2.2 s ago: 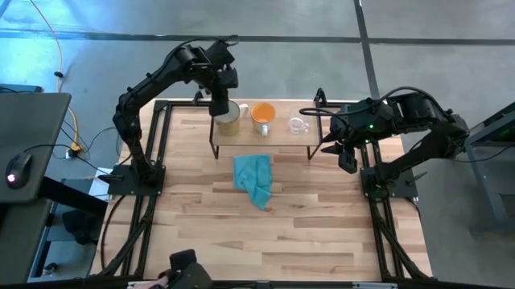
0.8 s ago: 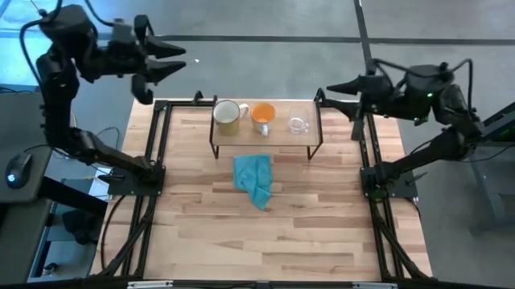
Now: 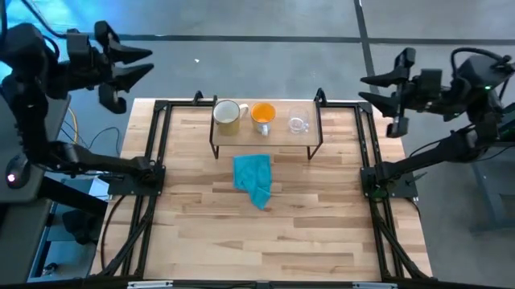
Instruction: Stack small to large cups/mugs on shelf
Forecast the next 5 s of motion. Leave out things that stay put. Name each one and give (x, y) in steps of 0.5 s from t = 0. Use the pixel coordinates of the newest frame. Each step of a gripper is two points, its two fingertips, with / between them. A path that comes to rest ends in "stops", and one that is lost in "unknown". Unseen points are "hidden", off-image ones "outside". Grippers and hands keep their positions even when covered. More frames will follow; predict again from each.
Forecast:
robot's left gripper: (154, 51)/(155, 62) (145, 46)/(150, 54) (158, 51)/(164, 56) (171, 64)/(177, 67) (186, 83)/(192, 88) (206, 122)/(208, 131) (179, 137)/(177, 147) (171, 144)/(169, 153) (166, 141)/(165, 150) (174, 145)/(173, 153) (185, 147)/(184, 155)
robot's right gripper: (357, 93)/(359, 81) (358, 95)/(360, 83) (361, 96)/(362, 84) (360, 99)/(361, 88) (362, 101)/(363, 90) (357, 108)/(357, 97) (354, 107)/(355, 96) (352, 103)/(352, 93) stops

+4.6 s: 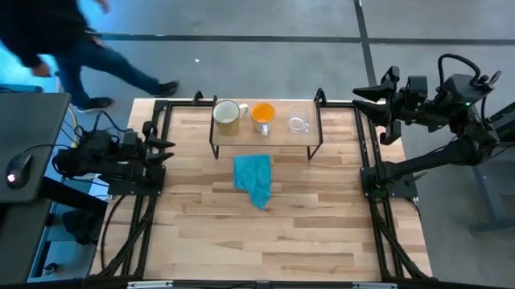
robot's left gripper: (176, 145)/(175, 153) (187, 147)/(186, 155) (190, 149)/(189, 156) (194, 150)/(193, 158) (203, 159)/(203, 166) stops
robot's right gripper: (352, 101)/(353, 91) (350, 103)/(350, 93) (351, 103)/(351, 94) (351, 103)/(351, 94) (351, 103)/(351, 94) (346, 116)/(346, 107) (334, 133)/(334, 123) (344, 150)/(343, 141) (341, 161)/(340, 153) (338, 162)/(337, 154) (326, 164)/(326, 158)

